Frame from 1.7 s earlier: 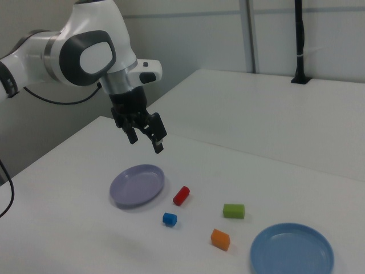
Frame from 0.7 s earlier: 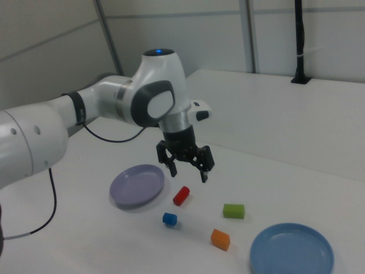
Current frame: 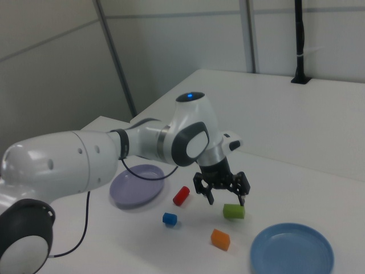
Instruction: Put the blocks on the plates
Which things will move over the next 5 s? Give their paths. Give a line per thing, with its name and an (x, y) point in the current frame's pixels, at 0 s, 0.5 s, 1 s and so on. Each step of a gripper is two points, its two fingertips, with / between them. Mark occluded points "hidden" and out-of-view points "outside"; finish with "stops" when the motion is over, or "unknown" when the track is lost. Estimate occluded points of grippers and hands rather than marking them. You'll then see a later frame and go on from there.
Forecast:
green block: (234, 211) (233, 211) (233, 211) (253, 210) (270, 223) (279, 248) (281, 253) stops
orange block: (220, 240) (220, 240) (220, 240) (220, 240) (220, 240) (220, 240) (220, 240) (220, 240) (219, 239) (228, 236) (250, 228)
gripper: (243, 205)/(214, 204) (246, 219)/(218, 218) (244, 219)/(225, 218) (259, 209)/(238, 206) (292, 249)/(269, 243) (294, 256)/(267, 249) (274, 238)/(242, 229) (234, 229)/(206, 219) (228, 246)/(202, 236) (227, 245)/(211, 239) (243, 229)/(227, 223)

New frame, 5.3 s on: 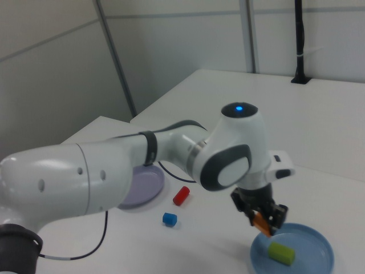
orange block: (263, 224) (275, 232) (287, 240) (299, 248) stops
red cylinder block: (181, 196) (181, 196) (181, 196) (181, 196) (181, 196) (181, 195) (181, 193) (181, 191) (160, 183) (142, 179) (142, 183)
gripper: (271, 232)/(254, 225) (297, 230)/(280, 224) (304, 233)/(275, 222) (246, 197)/(221, 188) (208, 186)/(185, 180) (190, 194)/(168, 188) (189, 203)/(173, 199) (186, 198)/(178, 196) (163, 178)/(155, 176) (143, 184)/(136, 184) (147, 183)/(131, 182)

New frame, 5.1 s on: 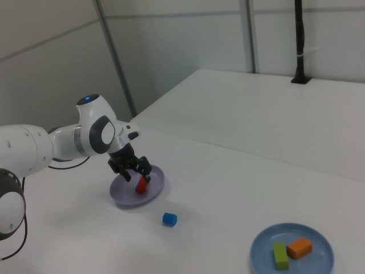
red cylinder block: (142, 184) (142, 184) (142, 184) (143, 184) (143, 184) (143, 184) (143, 184) (144, 182) (146, 177) (147, 175) (147, 174)
small blue block: (169, 219) (169, 219) (169, 219) (169, 219) (163, 216) (148, 206) (133, 196) (128, 191) stops
gripper: (149, 181)/(131, 180) (170, 190)/(148, 188) (175, 222)/(151, 219) (178, 224)/(161, 221) (178, 221)/(168, 219) (154, 193)/(145, 192) (133, 190)/(125, 189) (138, 187)/(124, 186) (150, 175)/(132, 172) (152, 165)/(134, 159) (163, 163)/(143, 152)

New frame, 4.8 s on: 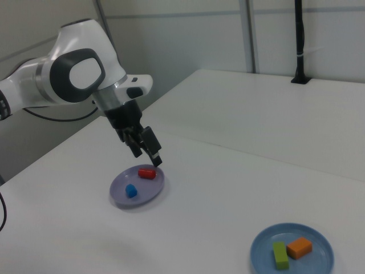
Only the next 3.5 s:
gripper: (159, 164)/(141, 156) (167, 162)/(144, 149) (163, 164)/(141, 152) (163, 168)/(141, 156) (164, 170)/(139, 161) (163, 171)/(136, 164) stops

